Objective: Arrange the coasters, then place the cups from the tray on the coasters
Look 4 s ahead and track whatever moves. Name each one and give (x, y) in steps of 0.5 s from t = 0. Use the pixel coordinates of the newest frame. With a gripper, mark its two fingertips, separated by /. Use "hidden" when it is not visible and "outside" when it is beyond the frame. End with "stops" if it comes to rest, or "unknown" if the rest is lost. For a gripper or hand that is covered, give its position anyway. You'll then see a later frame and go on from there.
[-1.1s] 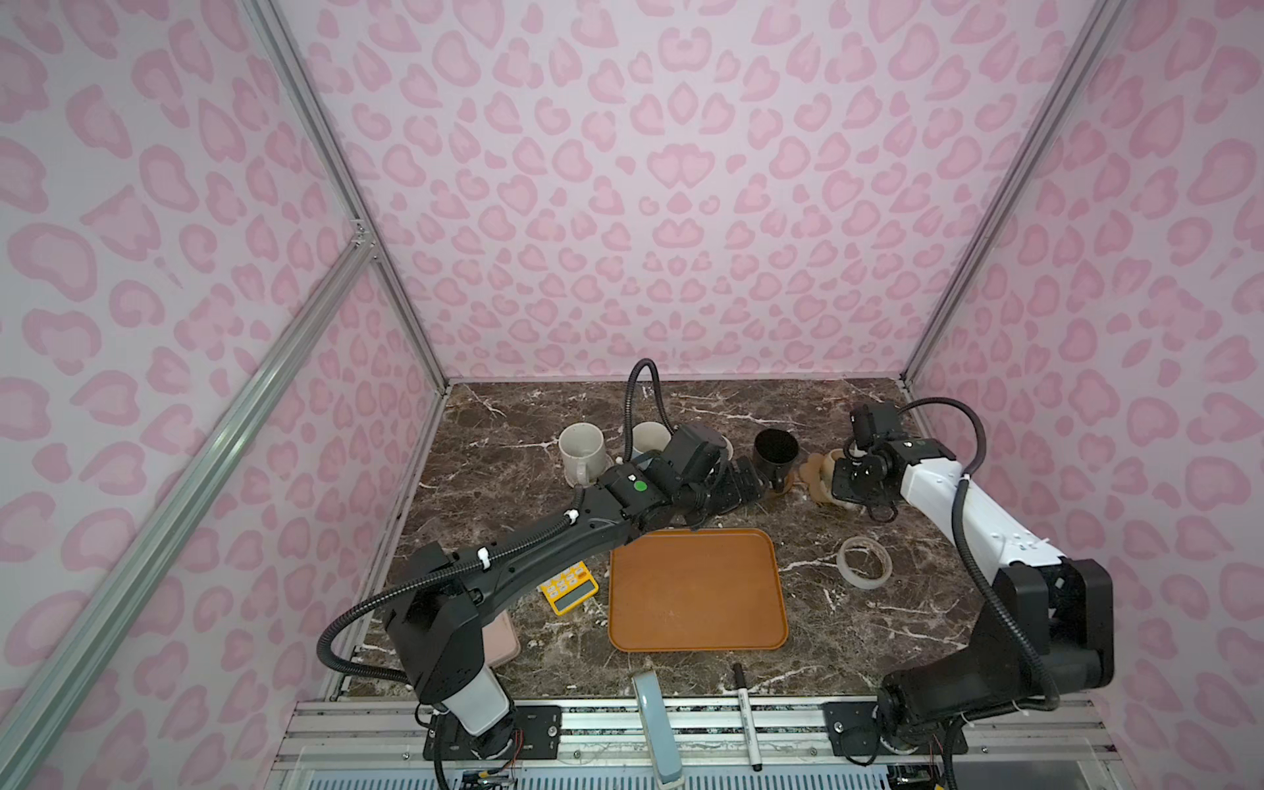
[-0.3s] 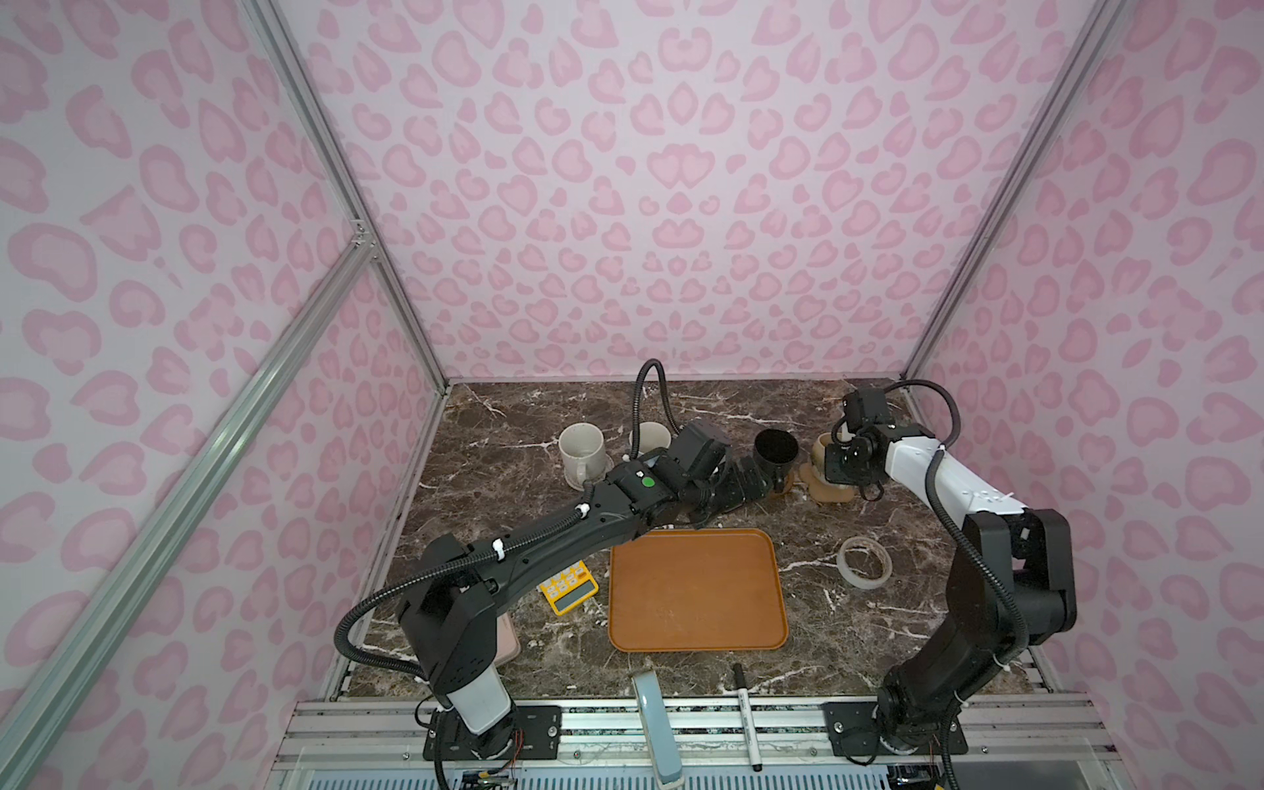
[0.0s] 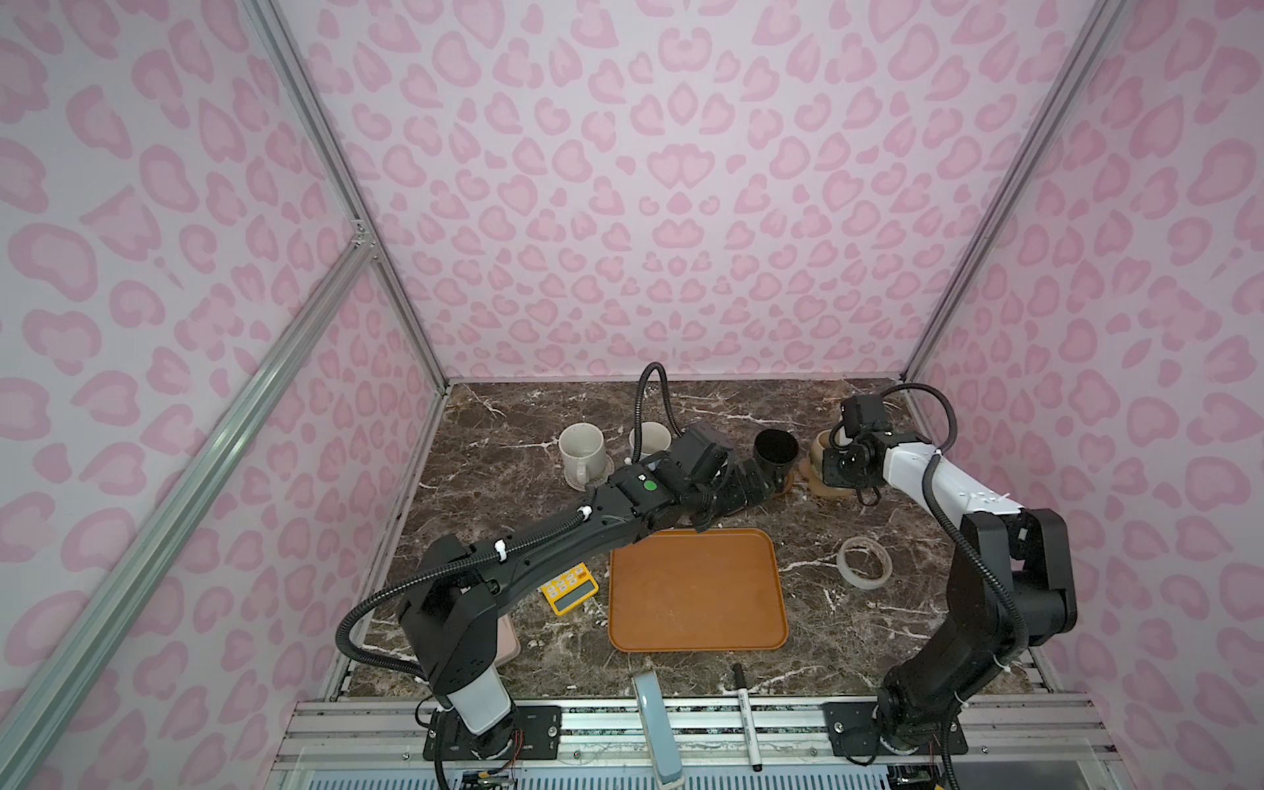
robot's left gripper: (731, 505)/(772, 485) (733, 507)/(774, 487) (734, 508)/(776, 488) (732, 512)/(773, 492) (705, 499)/(747, 479) (574, 486)/(621, 473) (470, 504)/(513, 480) (447, 523)/(486, 500) (451, 512)/(491, 492)
robot's right gripper: (836, 475)/(843, 476) (836, 480)/(843, 481) (837, 480)/(844, 481) (831, 490)/(848, 492) (837, 482)/(864, 487) (840, 469)/(879, 478) (846, 488)/(886, 495) stops

